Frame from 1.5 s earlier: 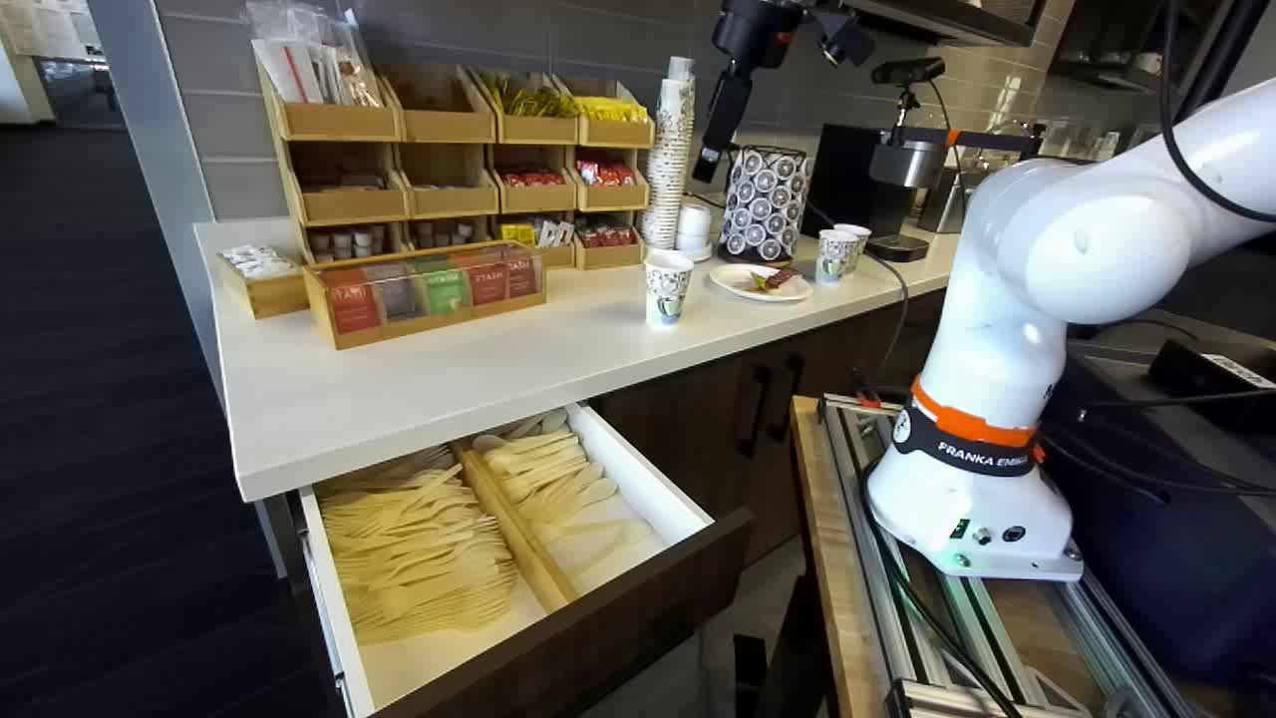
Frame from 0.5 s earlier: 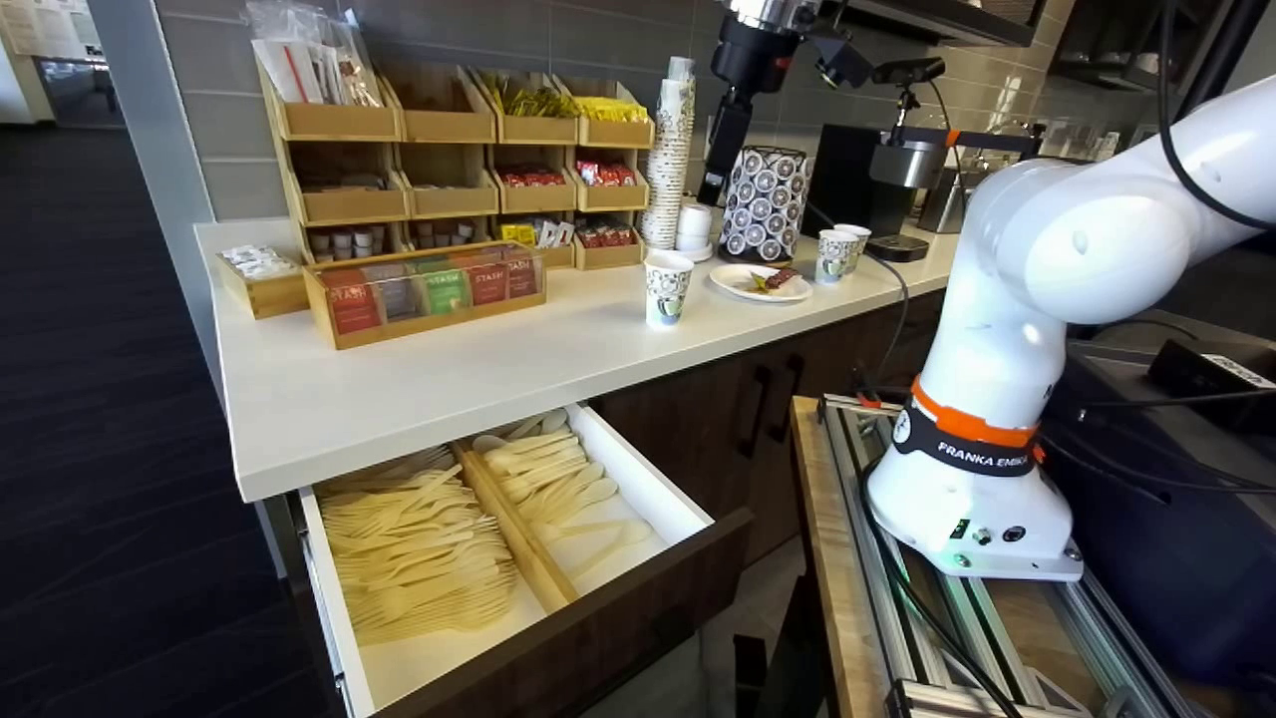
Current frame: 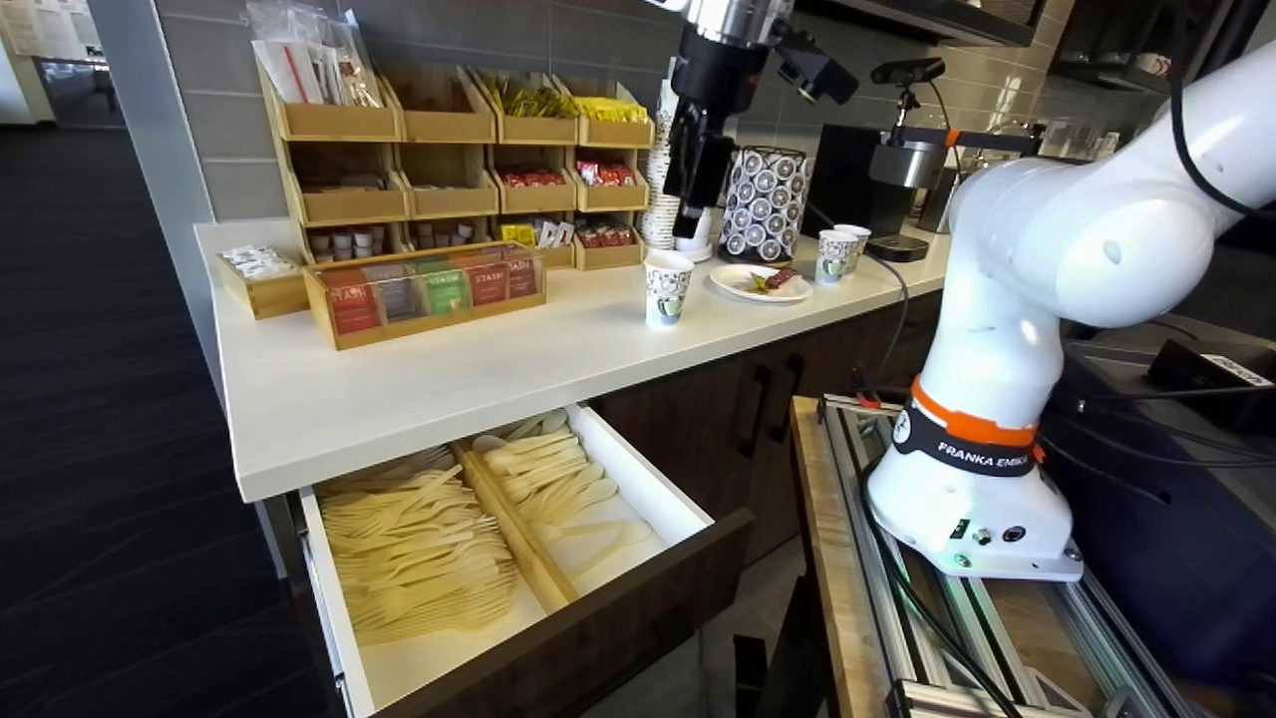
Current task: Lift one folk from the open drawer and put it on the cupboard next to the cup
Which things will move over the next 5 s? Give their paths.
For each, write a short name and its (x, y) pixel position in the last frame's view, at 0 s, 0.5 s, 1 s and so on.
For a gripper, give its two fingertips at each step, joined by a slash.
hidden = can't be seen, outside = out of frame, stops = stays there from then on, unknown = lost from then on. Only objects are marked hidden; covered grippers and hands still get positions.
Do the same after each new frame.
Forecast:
gripper: (668, 196)/(679, 236) (583, 300)/(616, 351) (554, 413)/(595, 464) (497, 451)/(528, 507) (451, 489)/(468, 549) (432, 487)/(443, 547) (428, 487)/(438, 548) (427, 484)/(433, 545) (427, 498)/(430, 552) (422, 518)/(424, 553) (420, 526)/(421, 554)

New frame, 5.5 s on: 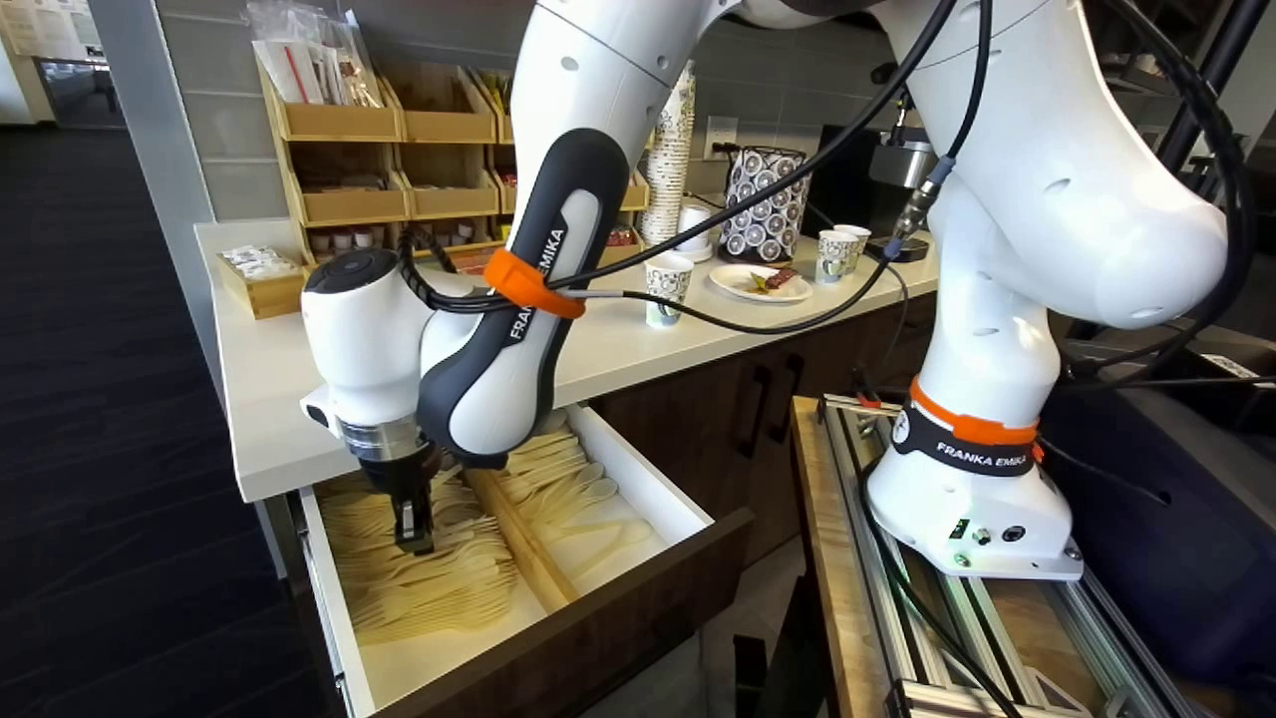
cream plastic fork: (415, 538) (415, 540) (423, 530) (434, 517) (438, 480) (442, 409) (451, 346) (488, 311) (528, 301) (567, 291) (594, 277)
gripper: (423, 527)/(424, 549) (424, 533)/(425, 542) (427, 531)/(427, 539) (447, 506)/(447, 514) (466, 468)/(465, 473) (483, 393)/(482, 394) (474, 341)/(472, 342) (519, 312)/(515, 314) (581, 302)/(576, 305) (605, 288)/(600, 291) (604, 286)/(598, 288)

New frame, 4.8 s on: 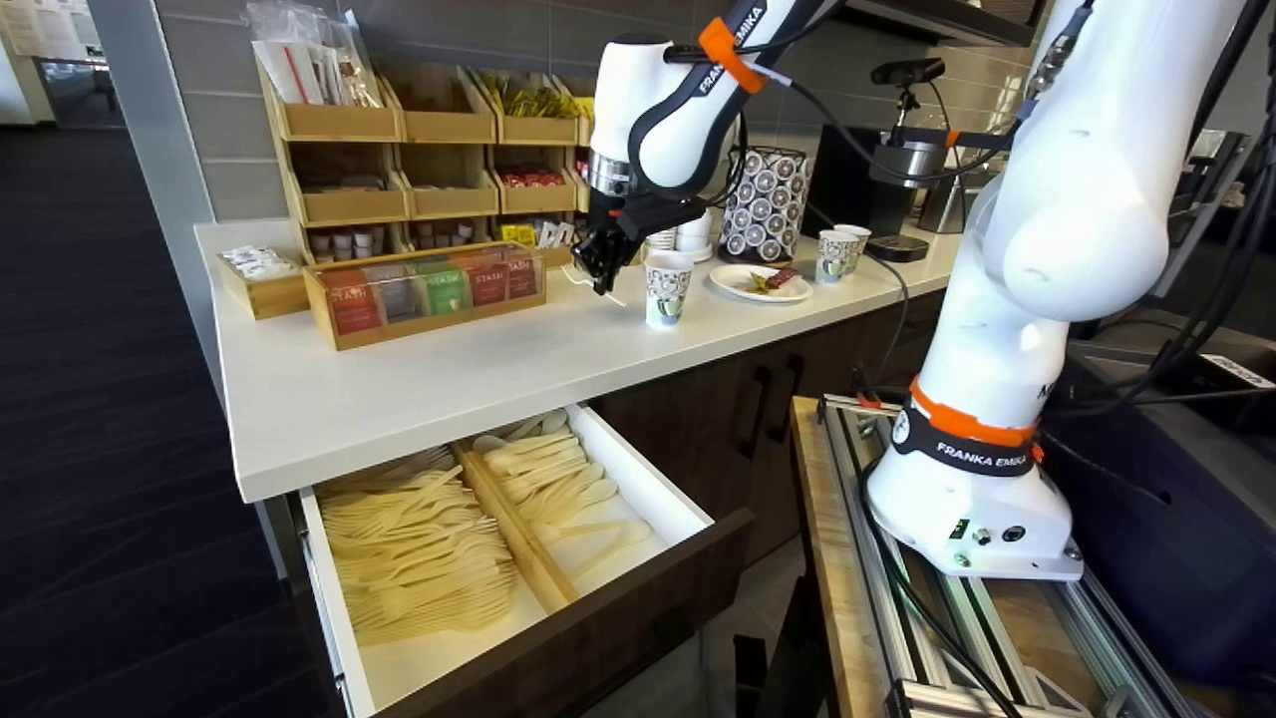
cream plastic fork: (590, 285) (601, 265) (633, 258) (639, 264) (631, 276) (622, 288) (616, 297) stops
gripper: (605, 289)/(599, 291) (613, 268)/(608, 269) (647, 261)/(642, 262) (650, 263)/(645, 264) (644, 277)/(639, 278) (638, 280)/(626, 284) (661, 244)/(626, 253) (707, 194)/(672, 200) (738, 188)/(718, 191) stops

